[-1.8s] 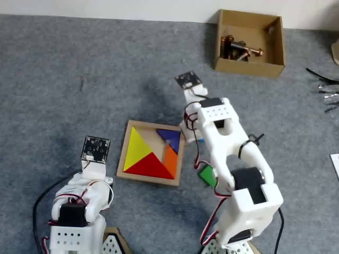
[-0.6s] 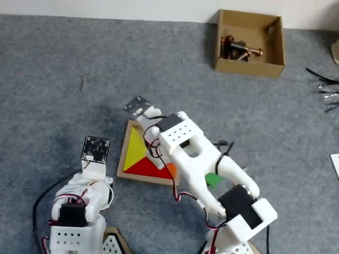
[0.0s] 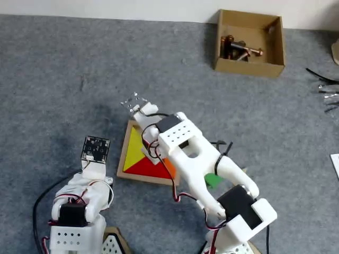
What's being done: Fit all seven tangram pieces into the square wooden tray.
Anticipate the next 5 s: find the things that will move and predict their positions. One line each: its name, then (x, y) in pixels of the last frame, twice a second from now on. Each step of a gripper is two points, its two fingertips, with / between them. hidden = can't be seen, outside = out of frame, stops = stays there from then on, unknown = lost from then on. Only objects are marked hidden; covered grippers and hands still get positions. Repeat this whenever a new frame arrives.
right gripper: (156, 161)/(167, 153) (155, 162)/(166, 154) (157, 165)/(168, 157) (158, 166)/(169, 158) (158, 166)/(168, 157) (159, 168)/(165, 156) (160, 169)/(165, 157) (159, 170)/(166, 158) (160, 171)/(166, 159) stops

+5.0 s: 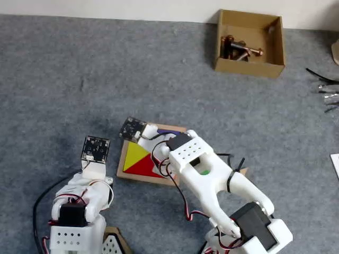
right gripper: (161, 173)/(166, 160) (160, 170)/(163, 157) (158, 169)/(159, 156) (151, 160)/(155, 148) (147, 147)/(156, 137) (149, 148)/(160, 140) (149, 150)/(161, 143) (149, 158)/(161, 151) stops

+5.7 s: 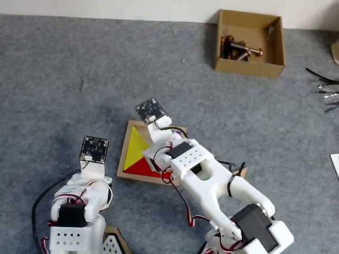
right gripper: (150, 156)/(162, 148) (150, 157)/(163, 150) (157, 153)/(169, 146) (155, 153)/(167, 145) (152, 152)/(164, 145) (153, 154)/(164, 146) (156, 157)/(168, 150) (166, 155)/(179, 149) (175, 153)/(190, 144) (192, 180)/(206, 166) (200, 186)/(215, 169)

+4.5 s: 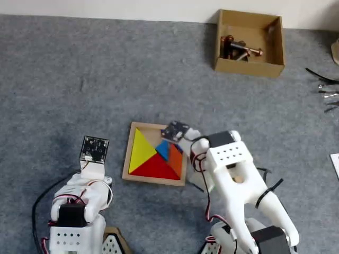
green square piece: hidden hidden hidden hidden hidden (192, 143) (160, 125) hidden hidden hidden hidden
right gripper: (192, 180)/(206, 166) (200, 186)/(215, 169) (202, 185)/(215, 169) (200, 183)/(213, 168) (199, 180)/(211, 167) (182, 150)/(197, 140) (154, 134)/(168, 124) (152, 138)/(167, 128) (151, 142)/(165, 132) (152, 146)/(166, 136) (152, 149)/(166, 138)

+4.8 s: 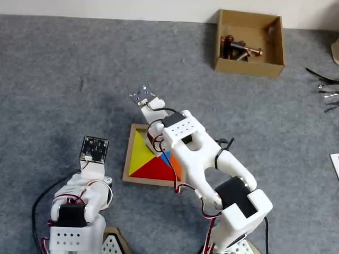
right gripper: (153, 148)/(167, 138) (150, 151)/(164, 140) (150, 150)/(164, 139) (150, 150)/(164, 139) (148, 147)/(163, 136) (151, 145)/(166, 134) (159, 142)/(175, 132) (167, 139)/(184, 131) (206, 138)/(225, 134) (240, 159)/(259, 160) (236, 176)/(255, 176)

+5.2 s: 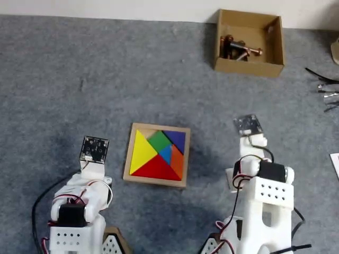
right gripper: (229, 179)/(248, 176) (223, 178)/(243, 176) (222, 183)/(241, 180) (224, 180)/(242, 180) (224, 177)/(242, 178) (224, 177)/(242, 177) (220, 178)/(238, 176) (218, 183)/(235, 180) (216, 185)/(234, 181) stops

